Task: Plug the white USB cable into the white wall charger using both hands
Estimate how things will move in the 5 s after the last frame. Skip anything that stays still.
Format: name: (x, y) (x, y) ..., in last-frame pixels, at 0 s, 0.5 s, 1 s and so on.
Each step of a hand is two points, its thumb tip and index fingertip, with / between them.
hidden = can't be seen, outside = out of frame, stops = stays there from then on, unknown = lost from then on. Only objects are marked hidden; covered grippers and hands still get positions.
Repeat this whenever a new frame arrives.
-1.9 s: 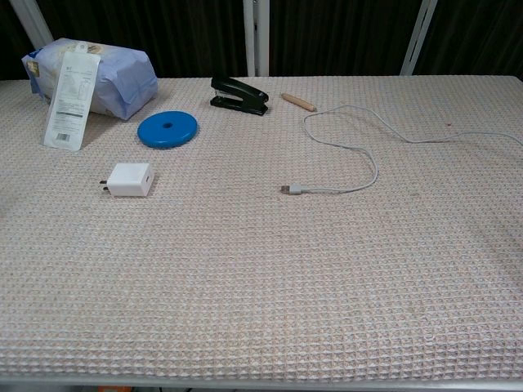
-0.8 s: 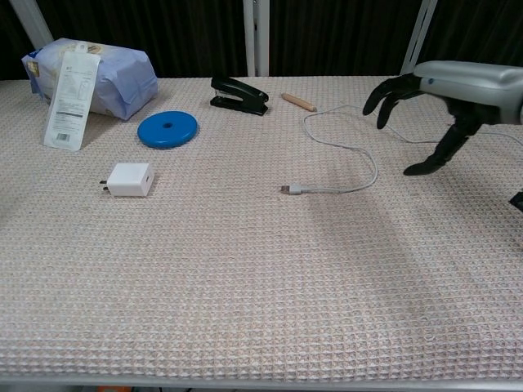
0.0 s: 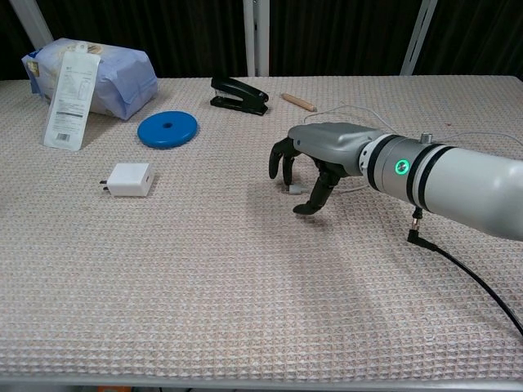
white USB cable: (369, 150) (371, 154) (371, 154) (371, 154) (371, 154) (371, 154) (373, 152) (381, 140) (389, 123) (391, 124) (391, 128)
left robot hand: outside outside outside outside outside outside outside outside (98, 174)/(126, 128) (110, 192)/(133, 152) (121, 197)/(137, 164)
right robot hand: (294, 210)/(272, 177) (302, 231)/(274, 195) (313, 211)/(292, 186) (309, 214)/(296, 198) (306, 213)/(296, 201) (307, 213)/(298, 203) (313, 204)/(303, 197) (337, 164)/(327, 156) (369, 95)/(362, 86) (379, 97)/(371, 86) (382, 106)/(374, 96)

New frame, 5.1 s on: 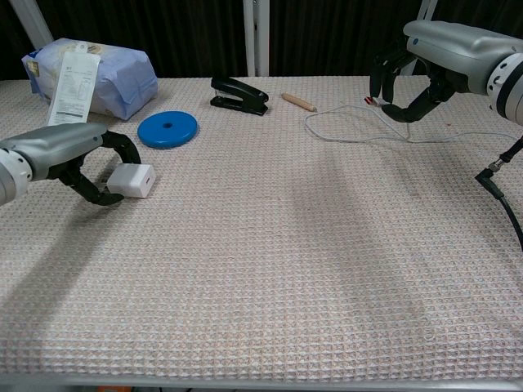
white USB cable: (391, 128) (392, 129) (387, 129) (371, 127) (360, 125) (356, 125) (354, 125) (352, 125) stops
white wall charger: (131, 180) (133, 178) (138, 160) (160, 124) (187, 102) (200, 95) (204, 97) (206, 99) (209, 100) (209, 101) (204, 102)
left robot hand: (123, 197)/(138, 166) (127, 192)/(140, 163) (133, 173)/(145, 144) (156, 138)/(168, 106) (184, 116)/(192, 84) (197, 109)/(202, 78) (202, 111)/(204, 79) (205, 113)/(207, 80) (208, 113)/(211, 81) stops
right robot hand: (382, 108)/(374, 97) (385, 111)/(377, 100) (366, 114)/(358, 103) (309, 113)/(302, 103) (268, 108)/(263, 97) (254, 108)/(252, 97) (246, 108)/(245, 96) (242, 108)/(241, 96) (239, 109)/(238, 97) (237, 110)/(236, 98) (241, 128)/(238, 73)

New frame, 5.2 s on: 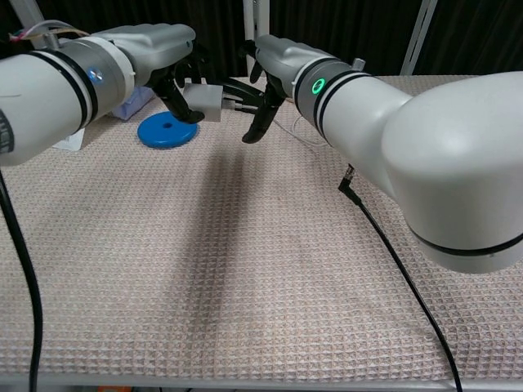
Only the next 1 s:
white USB cable: (347, 127) (333, 142) (333, 146)
white wall charger: (201, 102) (163, 149) (169, 167)
left robot hand: (203, 116)/(209, 83) (163, 161)/(174, 134) (124, 145)/(144, 101)
right robot hand: (244, 140)/(239, 56) (328, 116)/(312, 24) (446, 96)/(441, 15)

